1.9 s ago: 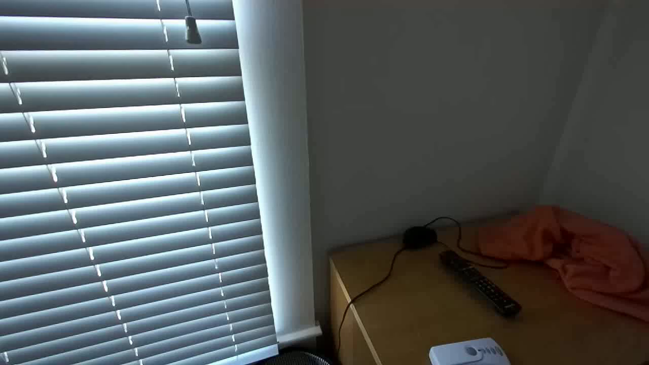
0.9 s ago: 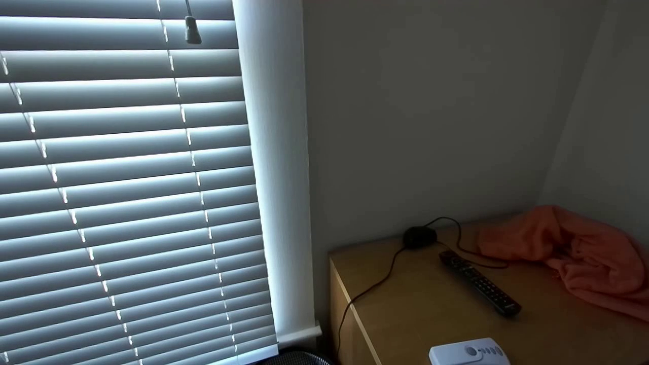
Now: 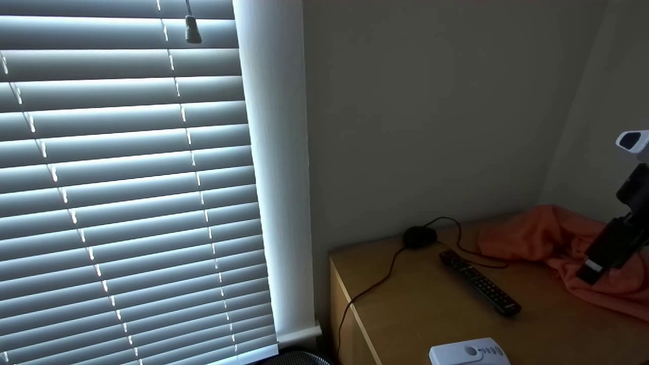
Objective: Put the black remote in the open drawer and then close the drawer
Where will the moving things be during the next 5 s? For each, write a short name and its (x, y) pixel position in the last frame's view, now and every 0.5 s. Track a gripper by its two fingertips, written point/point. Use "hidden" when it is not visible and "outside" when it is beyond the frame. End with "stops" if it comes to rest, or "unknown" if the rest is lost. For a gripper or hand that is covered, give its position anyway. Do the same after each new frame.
black remote: (480, 283) (480, 283) (480, 283) (480, 283) (478, 283) (477, 284) (475, 285) (474, 283) (501, 282) (530, 293) (557, 311)
gripper: (585, 279)/(617, 265) (577, 272)/(611, 261) (513, 259)/(557, 261) (477, 260)/(517, 261) (468, 267)/(500, 265) (463, 275)/(488, 270) (458, 282)/(477, 275) (457, 281)/(477, 274) (483, 277)/(506, 272) (510, 286)/(537, 282) (538, 303)/(569, 301)

